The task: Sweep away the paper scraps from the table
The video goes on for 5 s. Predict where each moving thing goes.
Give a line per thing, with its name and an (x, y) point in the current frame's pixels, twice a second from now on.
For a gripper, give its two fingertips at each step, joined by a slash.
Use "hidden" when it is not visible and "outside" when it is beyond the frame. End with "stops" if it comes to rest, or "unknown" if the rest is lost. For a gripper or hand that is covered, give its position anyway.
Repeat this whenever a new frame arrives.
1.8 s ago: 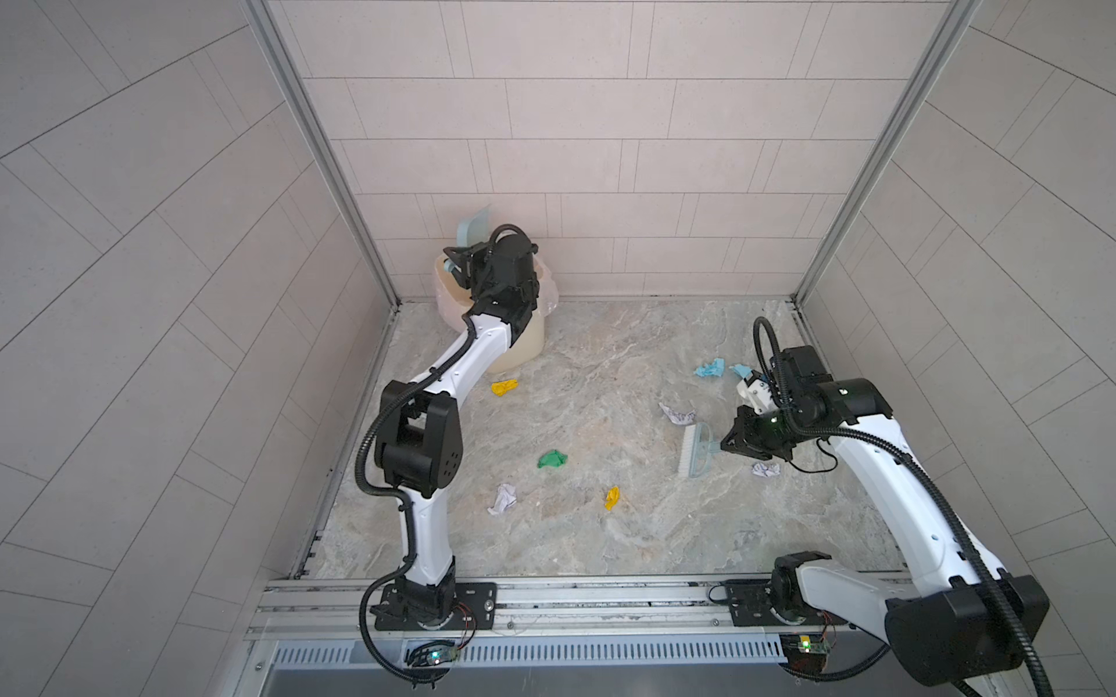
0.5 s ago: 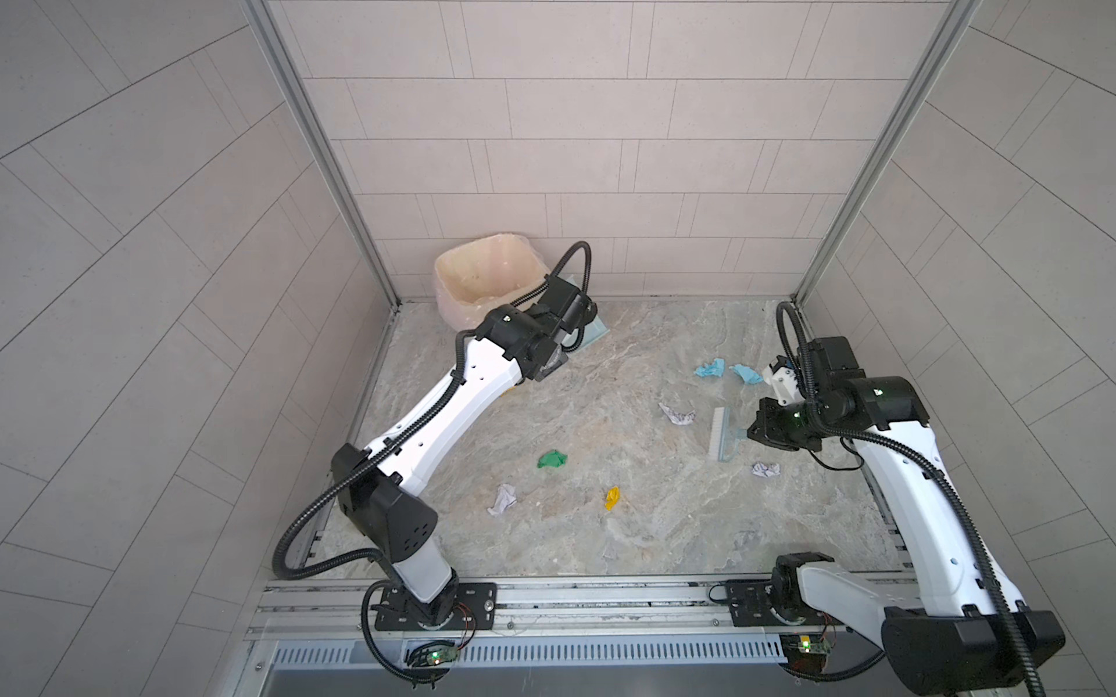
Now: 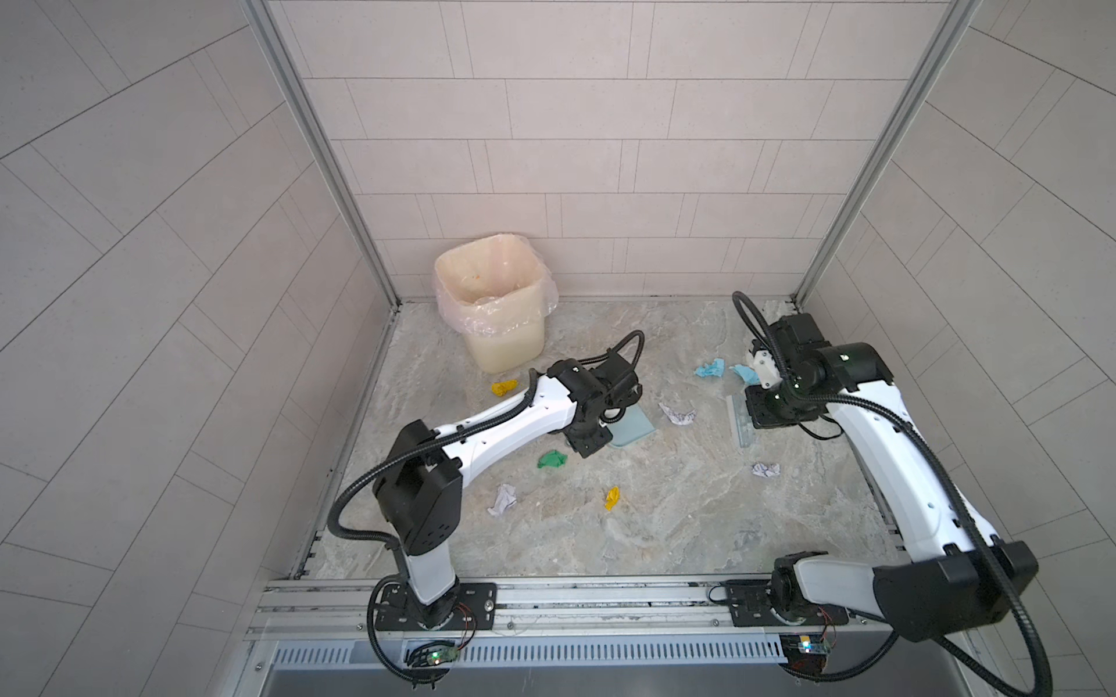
light blue dustpan: (626, 425) (632, 438) (636, 444) (638, 444) (638, 444) (639, 444) (640, 443) (638, 441) (638, 441) (638, 441) (633, 432)
light blue hand brush: (743, 416) (721, 405) (706, 401) (702, 400) (698, 396) (681, 402) (676, 407) (689, 400) (679, 396) (660, 406) (678, 392)
white printed paper scrap: (677, 415) (677, 415) (675, 416) (670, 418) (664, 422) (657, 426) (648, 434) (649, 432) (648, 433) (638, 443) (633, 434)
right gripper: (750, 408)/(753, 416) (723, 393)/(728, 399) (705, 386)/(712, 391) (700, 384)/(707, 390) (694, 380)/(701, 385) (681, 385)/(688, 391) (680, 393)/(686, 400) (697, 386)/(702, 393) (679, 382)/(686, 388) (662, 389)/(667, 396) (685, 380)/(690, 387)

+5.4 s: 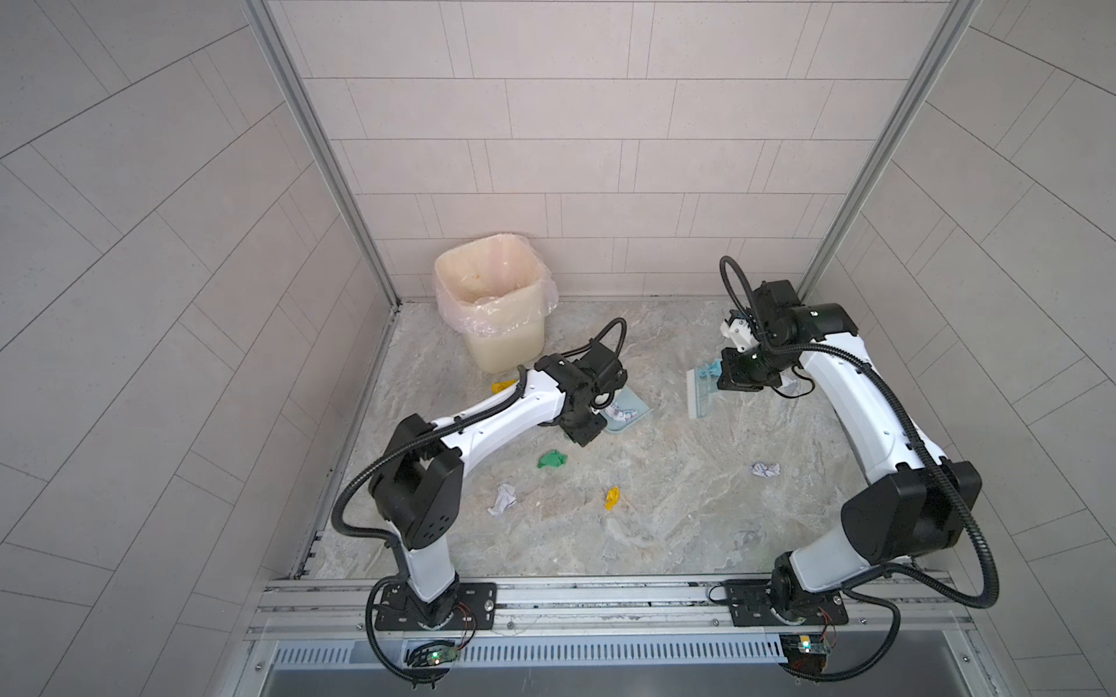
light blue dustpan: (619, 409) (563, 342) (497, 291) (467, 260) (467, 250) (470, 244) (473, 236) (491, 232) (588, 288) (646, 375) (658, 431)
light blue hand brush: (708, 389) (700, 407) (698, 409) (697, 411) (697, 413) (697, 418) (701, 421) (713, 423) (786, 440) (801, 451) (760, 451)
white printed paper scrap: (621, 413) (566, 349) (502, 296) hidden hidden hidden hidden hidden hidden hidden hidden
white printed paper scrap: (765, 469) (765, 469) (765, 469) (765, 469) (765, 469) (765, 469) (765, 469) (765, 469) (765, 469) (764, 469) (736, 466)
left gripper: (598, 406)/(603, 415) (543, 343)/(550, 351) (479, 296)/(488, 303) (454, 270)/(463, 275) (456, 267)/(463, 275) (453, 262)/(460, 271) (453, 257)/(461, 265) (471, 256)/(480, 263) (577, 304)/(586, 312) (628, 375)/(635, 383) (637, 426)/(643, 434)
right gripper: (718, 380)/(722, 389) (714, 395)/(716, 404) (712, 399)/(714, 407) (711, 402)/(713, 409) (711, 403)/(713, 411) (710, 409)/(713, 416) (713, 410)/(717, 419) (724, 412)/(728, 421) (784, 427)/(791, 432) (794, 434)/(803, 438) (757, 435)/(764, 440)

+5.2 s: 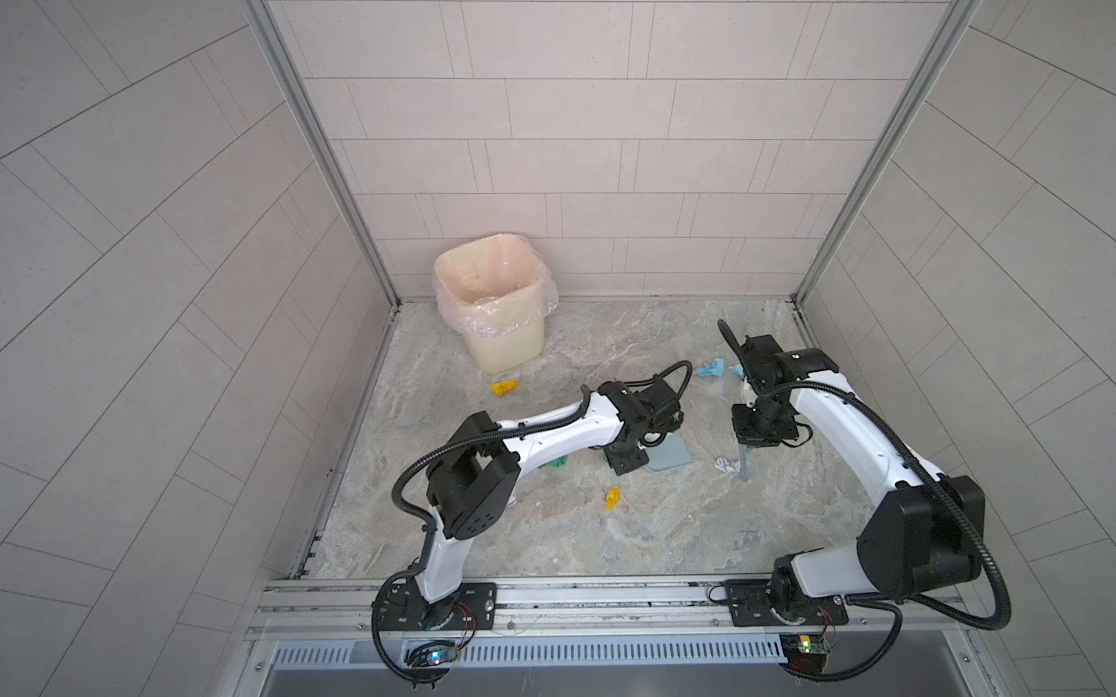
light blue dustpan: (663, 450) (670, 474) (673, 476) (673, 476) (676, 476) (676, 475) (673, 466) (637, 408) (568, 351) (492, 305) (452, 276)
light blue hand brush: (746, 451) (745, 448) (743, 450) (736, 453) (713, 458) (720, 454) (731, 447) (728, 439) (717, 435) stops
white printed paper scrap: (727, 465) (717, 464) (717, 464) (717, 464) (690, 473) (682, 474) (676, 466) (640, 409) (569, 354) hidden hidden
left gripper: (640, 443)/(645, 451) (647, 464)/(652, 472) (652, 465)/(657, 474) (652, 465)/(657, 474) (654, 465)/(659, 474) (654, 465)/(659, 474) (651, 458)/(656, 466) (616, 404)/(622, 413) (548, 351)/(555, 359) (475, 310)/(483, 316) (437, 286)/(446, 291)
right gripper: (745, 436)/(752, 441) (743, 432)/(750, 437) (741, 432)/(748, 437) (734, 436)/(741, 441) (714, 445)/(720, 451) (725, 441)/(730, 448) (740, 434)/(745, 441) (739, 428)/(742, 436) (730, 425)/(731, 432) stops

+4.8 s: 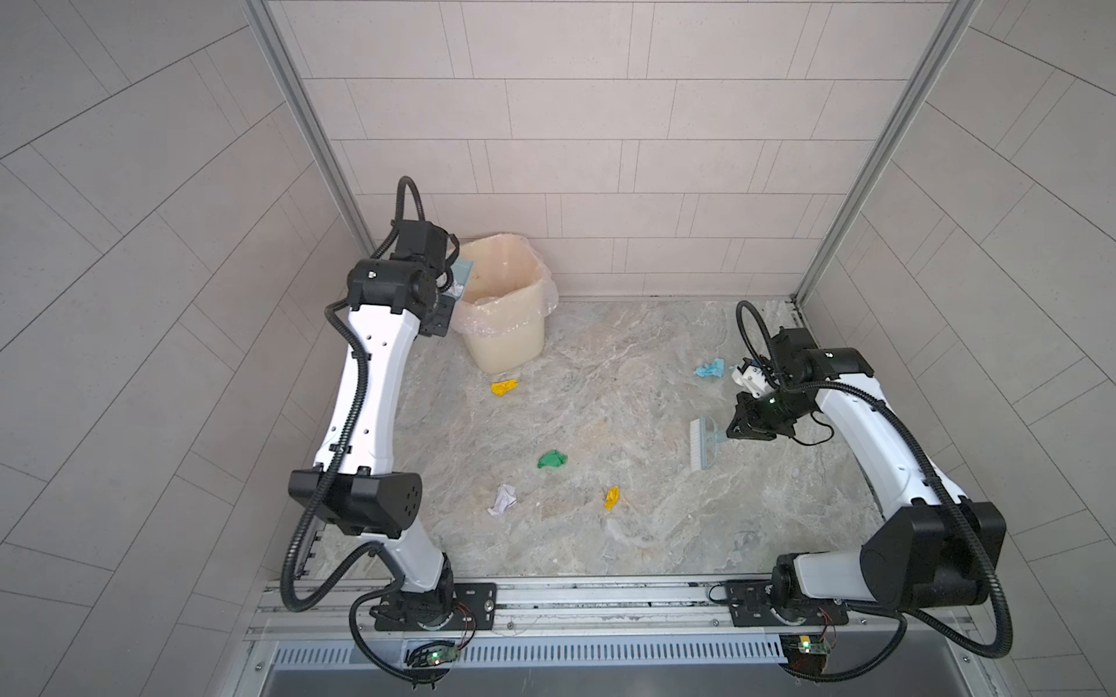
light blue dustpan: (448, 279) (457, 271) (466, 263) (471, 252) (471, 247) (479, 237) (519, 275) (539, 350) (566, 394) (594, 437) (624, 481)
light blue hand brush: (713, 443) (713, 444) (713, 445) (713, 446) (711, 448) (696, 450) (646, 462) (629, 480) (656, 479) (681, 474) (703, 458)
yellow paper scrap: (612, 498) (612, 498) (612, 498) (612, 498) (612, 498) (612, 498) (612, 498) (623, 494) (650, 483) (671, 474) (670, 472)
left gripper: (434, 288)/(443, 293) (442, 283)/(450, 289) (450, 278)/(458, 285) (455, 270)/(462, 278) (453, 265)/(460, 274) (460, 260)/(469, 268) (505, 291)/(513, 298) (521, 356)/(529, 363) (546, 396)/(554, 404) (573, 436)/(580, 445) (603, 474)/(609, 483)
right gripper: (725, 430)/(729, 439) (725, 432)/(729, 440) (725, 434)/(729, 442) (725, 436)/(729, 443) (724, 436)/(727, 444) (710, 438)/(713, 447) (660, 450)/(664, 457) (645, 465)/(649, 472) (666, 463)/(671, 470) (688, 459)/(693, 466) (711, 446)/(717, 453)

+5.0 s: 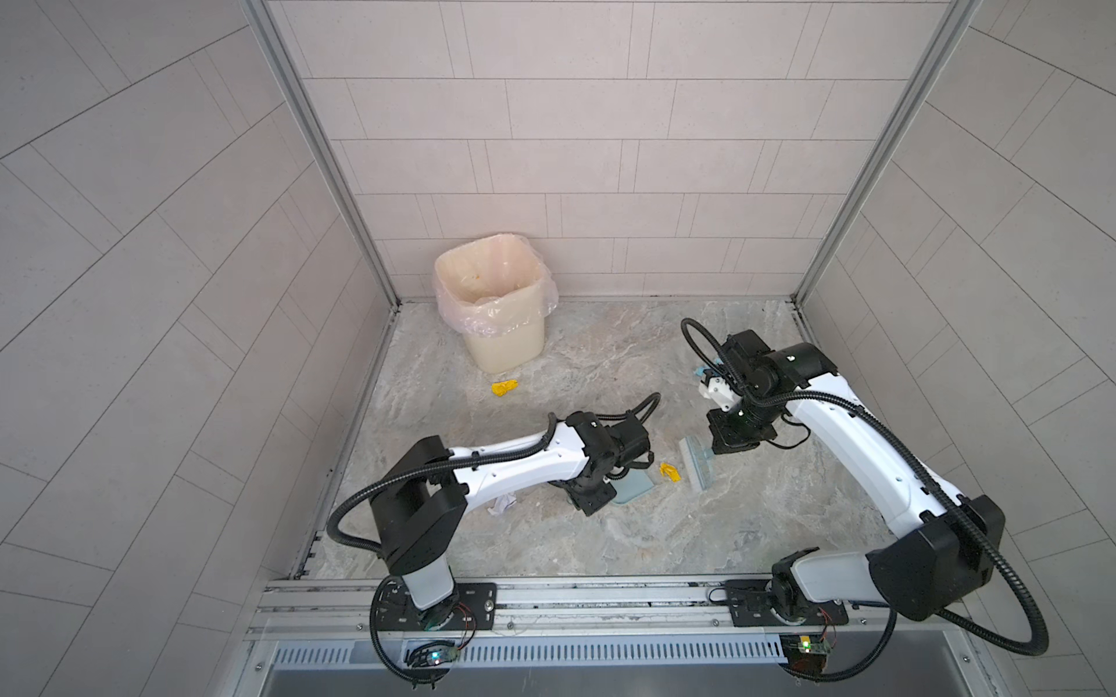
light blue dustpan: (624, 481) (631, 491) (636, 491) (640, 489) (642, 488) (643, 487) (638, 477) (609, 397) (534, 331) (459, 288) (457, 272)
light blue hand brush: (703, 458) (708, 446) (694, 446) (683, 452) (671, 458) (681, 455) (701, 443) stops
yellow paper scrap: (670, 472) (670, 472) (670, 472) (662, 475) (650, 479) (642, 482) (635, 474) (603, 397) hidden hidden hidden
left gripper: (603, 474)/(609, 483) (609, 481)/(614, 490) (616, 479)/(621, 488) (618, 478)/(623, 487) (619, 477)/(624, 486) (620, 476)/(625, 485) (617, 469)/(623, 477) (586, 397)/(593, 406) (515, 338)/(523, 345) (445, 298)/(453, 303) (445, 281)/(453, 286)
right gripper: (711, 446)/(717, 453) (711, 434)/(718, 441) (694, 432)/(701, 439) (684, 438)/(690, 445) (673, 444)/(678, 451) (683, 441)/(688, 448) (710, 430)/(713, 437) stops

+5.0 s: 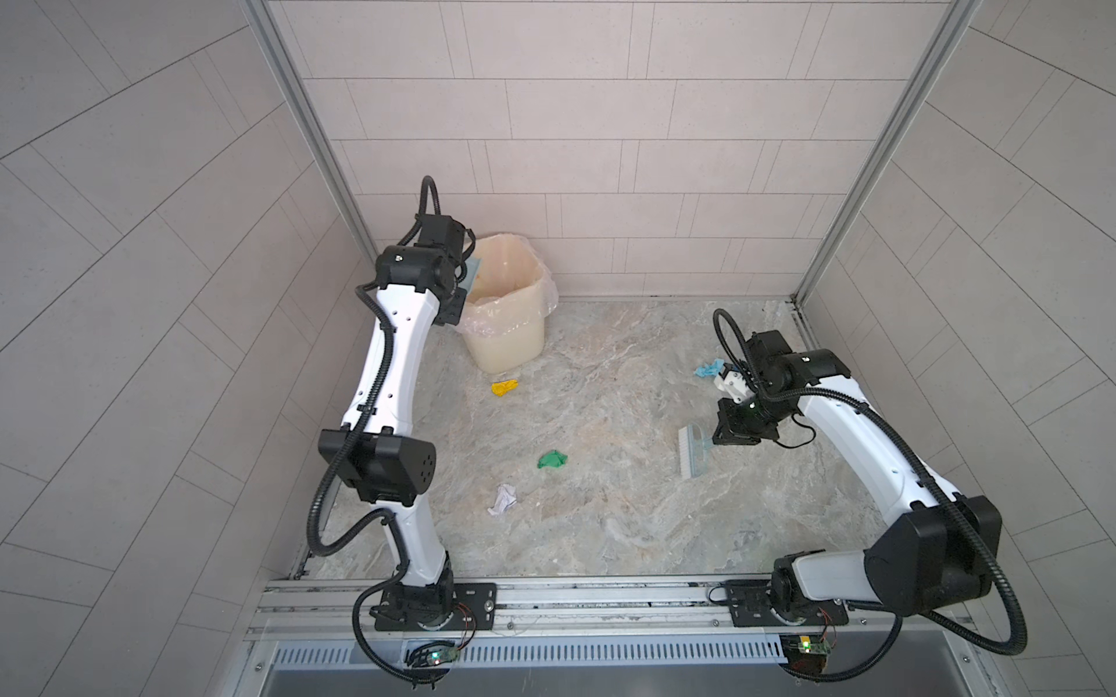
light blue dustpan: (457, 272) (446, 249) (456, 254) (466, 258) (474, 258) (471, 243) (469, 228) (561, 294) (604, 371) (620, 409) (622, 422)
light blue hand brush: (701, 448) (701, 446) (700, 445) (698, 445) (698, 443) (702, 439) (706, 434) (718, 378) (722, 338) (714, 336) (708, 359)
blue paper scrap: (710, 368) (710, 368) (710, 368) (710, 368) (710, 368) (710, 368) (710, 368) (710, 368) (710, 368) (707, 376) (700, 396)
left gripper: (445, 281)/(453, 286) (443, 265)/(452, 272) (448, 270)/(456, 277) (453, 275)/(460, 283) (456, 277)/(463, 285) (452, 266)/(460, 274) (448, 256)/(457, 263) (544, 305)/(552, 313) (583, 370)/(590, 379) (597, 406)/(604, 414) (599, 418)/(605, 426)
right gripper: (711, 437)/(715, 444) (713, 436)/(717, 443) (713, 435)/(716, 442) (712, 434)/(715, 441) (712, 433)/(716, 440) (716, 428)/(719, 436) (720, 423)/(722, 432) (725, 374)/(730, 382) (722, 339)/(729, 345) (711, 340)/(719, 344) (704, 357)/(712, 362)

